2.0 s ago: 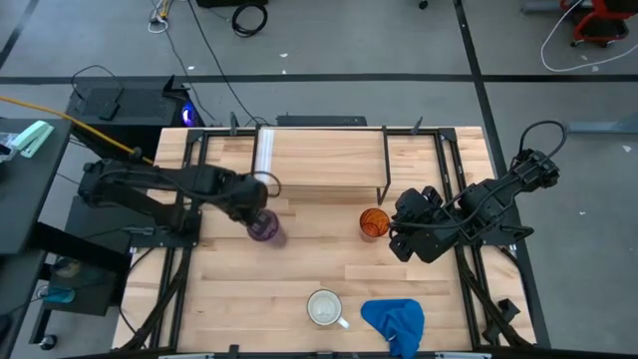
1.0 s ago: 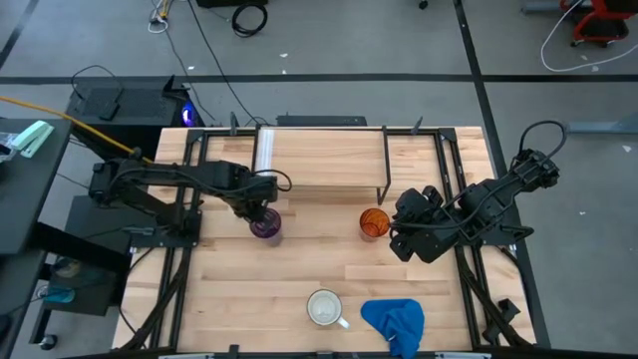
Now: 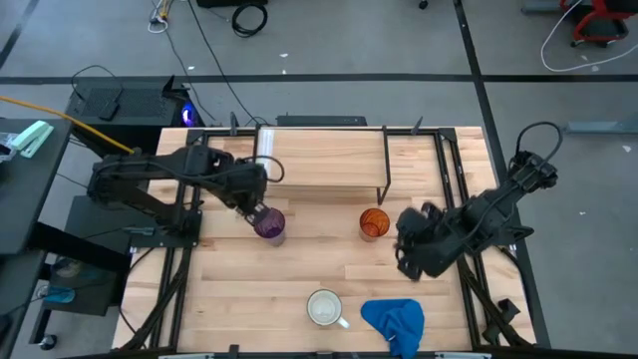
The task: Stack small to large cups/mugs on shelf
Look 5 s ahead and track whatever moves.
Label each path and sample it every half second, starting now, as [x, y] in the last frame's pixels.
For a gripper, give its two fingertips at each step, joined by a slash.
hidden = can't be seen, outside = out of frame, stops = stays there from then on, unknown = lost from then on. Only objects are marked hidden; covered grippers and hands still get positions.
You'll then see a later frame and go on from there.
white and yellow mug: [325, 308] [325, 308] [325, 308] [325, 308] [325, 308] [328, 308] [329, 306] [316, 292] [306, 262] [314, 239] [320, 228]
robot's left gripper: [251, 207]/[253, 209] [227, 250]/[229, 251] [239, 281]/[241, 282] [253, 283]/[255, 284] [256, 279]/[257, 281] [256, 279]/[258, 280] [258, 277]/[259, 278] [262, 270]/[263, 271] stops
robot's right gripper: [395, 248]/[399, 241] [380, 297]/[382, 289] [347, 275]/[348, 268] [332, 284]/[332, 277] [334, 294]/[334, 287] [332, 296]/[332, 289] [325, 291]/[326, 288] [315, 279]/[315, 278] [310, 245]/[310, 245] [315, 225]/[315, 224] [322, 214]/[322, 213]

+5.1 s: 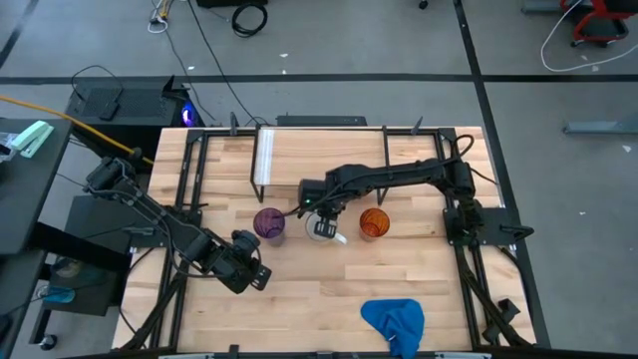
robot's right gripper: [325, 212]/[325, 212] [326, 213]/[327, 211] [327, 218]/[328, 217] [329, 219]/[330, 218] [328, 216]/[330, 214] [328, 218]/[331, 215] [330, 220]/[332, 217] [330, 216]/[332, 213] [330, 217]/[332, 214] [336, 214]/[339, 211] [388, 198]/[390, 195]

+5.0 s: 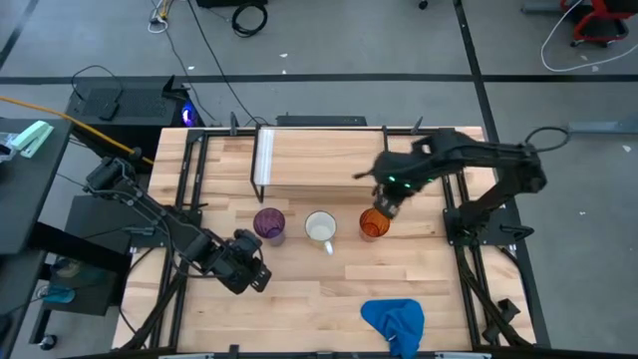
orange plastic cup: [374, 224] [374, 224] [374, 224] [374, 225] [374, 226] [373, 226] [373, 226] [375, 225] [375, 225] [373, 225] [373, 210]
robot's right gripper: [384, 197]/[387, 194] [400, 223]/[403, 220] [386, 212]/[389, 210] [383, 215]/[385, 212] [382, 216]/[384, 213] [381, 219]/[385, 215] [379, 217]/[383, 213] [379, 219]/[383, 215] [378, 219]/[382, 215] [381, 217]/[381, 217] [378, 203]/[379, 203]

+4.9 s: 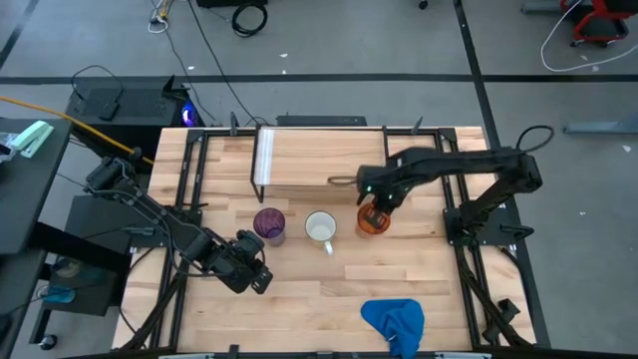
orange plastic cup: [373, 220] [371, 161] [369, 146] [372, 141] [371, 147] [371, 147] [370, 147] stops
robot's right gripper: [379, 210]/[379, 210] [388, 139]/[389, 138] [381, 126]/[381, 125] [381, 132]/[381, 131] [379, 137]/[379, 137] [379, 137]/[380, 137] [378, 137]/[379, 136] [376, 137]/[378, 136] [372, 135]/[374, 133] [373, 135]/[375, 133] [385, 128]/[387, 126]

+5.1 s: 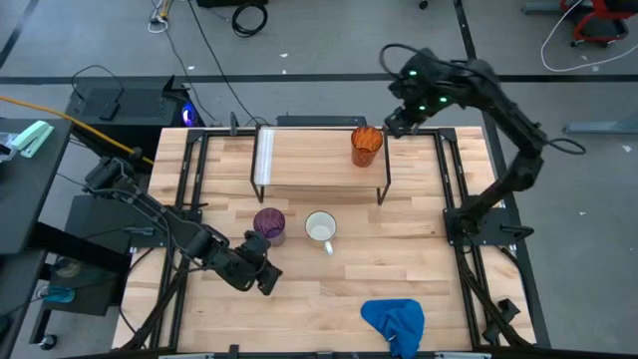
robot's left gripper: [282, 273]/[282, 273] [308, 247]/[308, 248] [311, 189]/[311, 189] [311, 200]/[311, 200] [315, 219]/[315, 219] [310, 217]/[310, 218] [312, 215]/[314, 217] [311, 216]/[313, 219] [310, 215]/[312, 218] stops
robot's right gripper: [390, 126]/[392, 124] [415, 134]/[418, 132] [422, 176]/[424, 174] [411, 223]/[413, 220] [408, 232]/[410, 230] stops

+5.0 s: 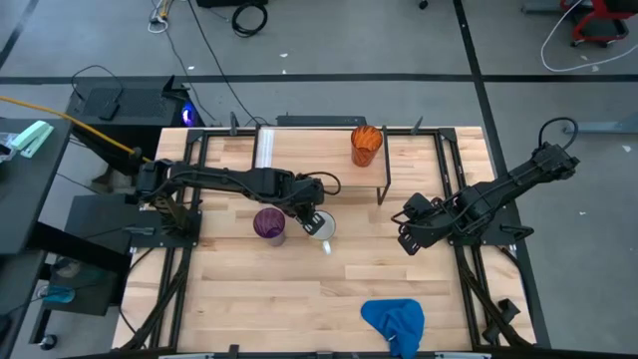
white and yellow mug: [320, 228] [320, 228] [319, 228] [317, 232] [324, 220] [315, 173] [314, 153] stops
robot's left gripper: [308, 211]/[311, 214] [308, 215]/[311, 218] [308, 217]/[310, 219] [309, 220]/[309, 221] [319, 206]/[319, 207] [304, 157]/[304, 157] [305, 122]/[305, 123] [312, 132]/[313, 132] stops

